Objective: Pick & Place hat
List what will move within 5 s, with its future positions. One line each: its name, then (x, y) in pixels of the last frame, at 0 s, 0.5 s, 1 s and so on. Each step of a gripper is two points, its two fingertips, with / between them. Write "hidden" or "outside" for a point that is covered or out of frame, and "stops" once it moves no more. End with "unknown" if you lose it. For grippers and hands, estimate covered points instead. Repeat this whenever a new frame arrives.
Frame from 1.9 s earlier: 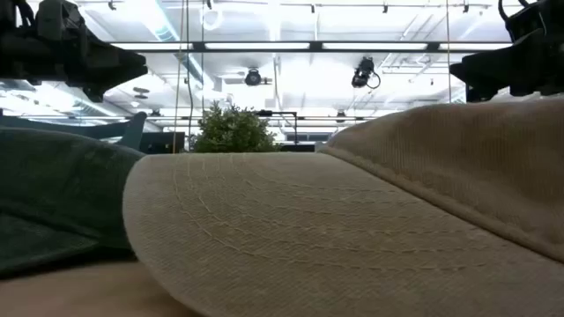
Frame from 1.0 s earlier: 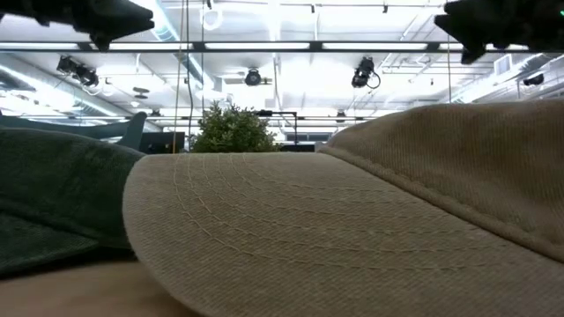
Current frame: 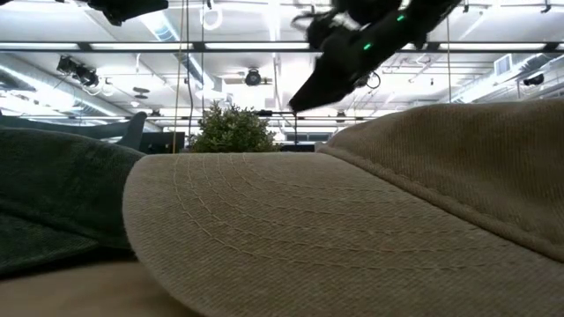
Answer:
dark green visor: hidden hidden hidden hidden (355, 87) (405, 86) hidden hidden hidden hidden hidden
robot's left gripper: (169, 3)/outside (170, 4)/outside (170, 5)/outside (170, 9)/outside (170, 10)/outside (169, 13)/outside (169, 17)/(167, 4) stops
robot's right gripper: (287, 109)/(289, 113) (265, 172)/(270, 171) (280, 185)/(280, 185) (289, 130)/(289, 131) (362, 50)/(362, 50) (406, 105)/(406, 105) (414, 137)/(414, 136) (407, 137)/(404, 133) (407, 127)/(400, 114) (380, 76)/(378, 63) (374, 27)/(363, 33)

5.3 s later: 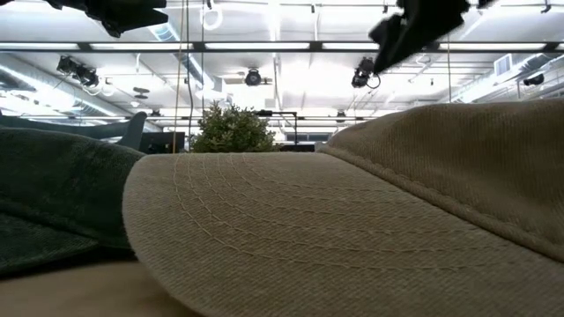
tan visor: hidden hidden hidden (297, 147) (279, 130) (262, 113) (222, 84) (177, 52) (117, 38) (26, 93) (43, 130)
robot's left gripper: (169, 18)/(167, 4) (169, 18)/(167, 3) (176, 29)/(173, 8) (225, 39)/(217, 17) (249, 77)/(244, 62) (242, 97)/(232, 80) (242, 96)/(241, 95) (238, 25)/(238, 24) outside (25, 73)/(24, 72) (18, 122)/(13, 116)
robot's right gripper: (391, 68)/(375, 77) (397, 167)/(379, 167) (369, 175)/(364, 175) (285, 114)/(285, 114) (275, 85)/(275, 85) (262, 71)/(262, 71) (273, 99)/(269, 97) (331, 52)/(327, 47) (370, 57)/(365, 56) stops

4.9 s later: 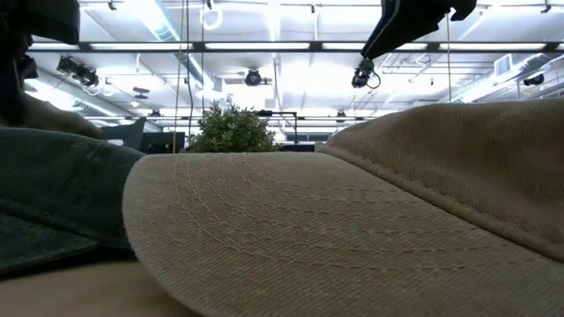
tan visor: (366, 216) (366, 216) (367, 207) (368, 199) (354, 181) (294, 139) (284, 141) (283, 123) (268, 107) (256, 93) (221, 78)
dark green visor: (88, 201) (88, 201) (88, 201) (88, 201) (92, 201) (107, 204) stops
robot's left gripper: (19, 123)/(15, 120) (62, 21)/outside (119, 31)/(108, 14) (143, 56)/(138, 45) (203, 39)/(206, 21) (254, 36)/(255, 25) (245, 75)/(251, 61) (247, 81)/(253, 67) (246, 66)/(247, 50) (243, 62)/(243, 61) (201, 25)/(201, 23)
robot's right gripper: (368, 56)/(363, 54) (388, 44)/(368, 56) (417, 140)/(361, 146) (426, 196)/(380, 196) (336, 130)/(333, 129) (296, 92)/(296, 91) (300, 82)/(300, 81) (295, 59)/(295, 58) (290, 55)/(289, 53) (294, 66)/(292, 59) (329, 110)/(323, 94)

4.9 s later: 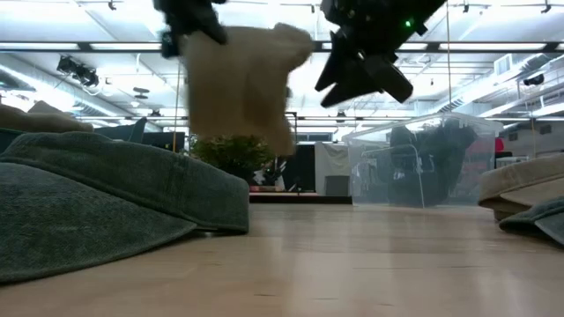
tan visor: (244, 86) (146, 62) (74, 63) (42, 73) (60, 94) (74, 110) (78, 116) (70, 128) stops
robot's left gripper: (221, 42)/(221, 40) outside outside outside outside outside/(7, 48) (64, 75)/(65, 74) (15, 132)/(15, 132) outside (124, 66)/(124, 66) (166, 63)/(156, 37)
robot's right gripper: (323, 104)/(317, 89) (335, 115)/(328, 100) (333, 117)/(328, 102) (321, 116)/(316, 104) (310, 108)/(302, 96) (310, 108)/(302, 96) (307, 99)/(294, 91) (304, 93)/(292, 88) (306, 95)/(293, 90) (315, 94)/(299, 93) (349, 92)/(327, 98)

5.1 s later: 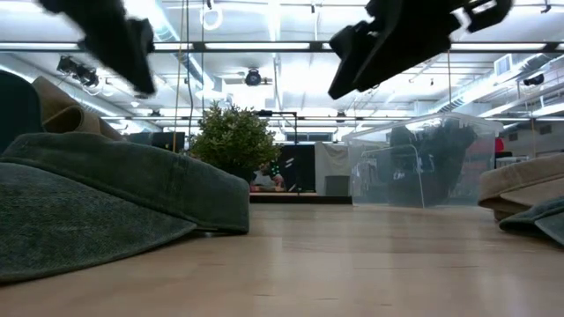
dark green visor: (107, 204) (109, 206) (120, 202) (189, 161) (246, 159) (308, 133) (382, 80) (426, 108) (432, 150) (431, 160) (430, 160)
robot's left gripper: (149, 94)/(131, 67) (110, 182)/(81, 173) (123, 169)/(108, 161) (268, 101)/(268, 100) (274, 105)/(275, 102) (279, 89)/(290, 84) (279, 85)/(291, 79) (279, 85)/(291, 80) (279, 86)/(291, 80) (279, 85)/(290, 80) (281, 88)/(292, 84)
robot's right gripper: (357, 87)/(333, 95) (392, 62)/(358, 81) (357, 11)/(324, 40) (296, 77)/(278, 90) (305, 128)/(297, 133) (340, 120)/(340, 120) (401, 40)/(401, 39) (438, 85)/(438, 84) (445, 132)/(444, 130) (425, 118)/(419, 108) (392, 33)/(380, 42)

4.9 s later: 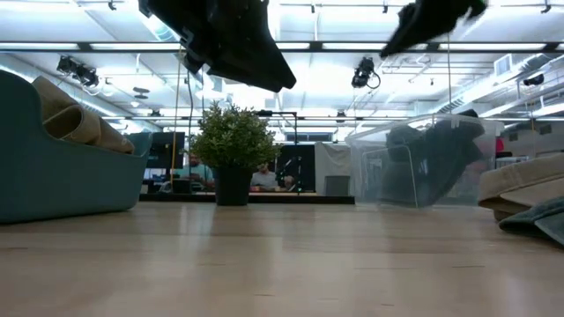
dark green visor: (540, 221) (540, 221) (544, 224) (520, 187) (479, 63) (434, 32) (439, 94) (440, 123) (439, 130) (438, 137) (438, 137)
tan visor: (527, 188) (527, 188) (525, 190) (520, 194) (517, 196) stops
robot's right gripper: (388, 57)/(381, 57) outside/(538, 82) outside outside outside (405, 7)/(405, 7) (414, 93)/(415, 93) (413, 135)/(414, 135) (401, 148)/(404, 145) (419, 87)/(417, 89) (548, 107)/(510, 125)

